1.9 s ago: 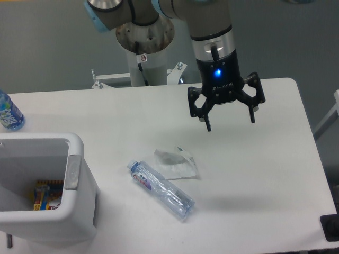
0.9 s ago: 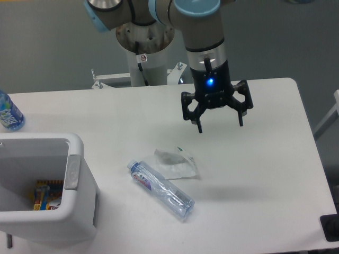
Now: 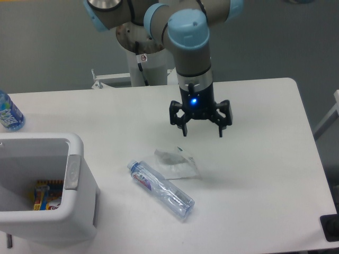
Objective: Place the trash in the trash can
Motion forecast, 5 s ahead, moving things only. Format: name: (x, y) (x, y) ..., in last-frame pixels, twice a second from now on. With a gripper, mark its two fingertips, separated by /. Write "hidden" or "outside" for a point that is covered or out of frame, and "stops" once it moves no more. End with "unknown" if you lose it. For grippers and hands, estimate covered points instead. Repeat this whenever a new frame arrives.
white plastic wrapper: (176, 164) (176, 164) (176, 164) (176, 164) (185, 159) (178, 162) (166, 168) (138, 172) (60, 171) (29, 175) (39, 190)
gripper: (224, 132)/(190, 135) (195, 155)/(172, 138) (177, 160)/(158, 142) (172, 158)/(163, 149) (172, 149)/(172, 149) (184, 139)/(184, 139) (168, 149)/(168, 149) (135, 164)/(135, 164) (33, 156)/(33, 156) (15, 165)/outside (45, 164)/outside

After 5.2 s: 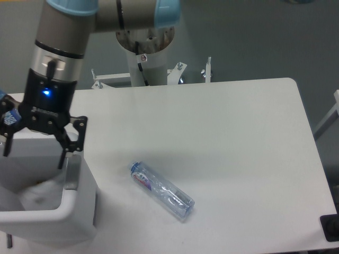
clear plastic bottle: (162, 190) (162, 190) (162, 190) (162, 190) (162, 190) (162, 190) (162, 190) (164, 182) (168, 180) (181, 180) (177, 187)
gripper: (61, 167)/(12, 156) (120, 169)/(73, 169) (179, 174)/(147, 187) (190, 188)/(164, 203) (194, 191)/(170, 207) (195, 193)/(172, 209) (194, 194)/(174, 209) (190, 197)/(177, 206) (194, 195)/(180, 204) (212, 190)/(198, 201) (220, 200)/(201, 211)

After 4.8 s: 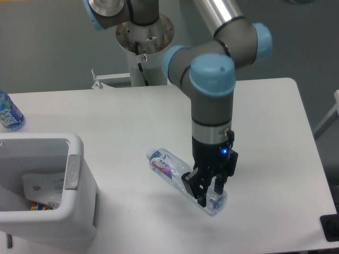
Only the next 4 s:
clear plastic bottle: (188, 182) (165, 194) (122, 185) (79, 182) (39, 188) (8, 192) (18, 190) (27, 188) (33, 187)
gripper: (219, 191)/(203, 202) (201, 205)/(177, 214) (157, 183)/(124, 188) (75, 196)/(38, 198) (25, 208)/outside (16, 209)/outside (39, 189)/outside (139, 184)/(86, 191) (197, 163)/(151, 171)

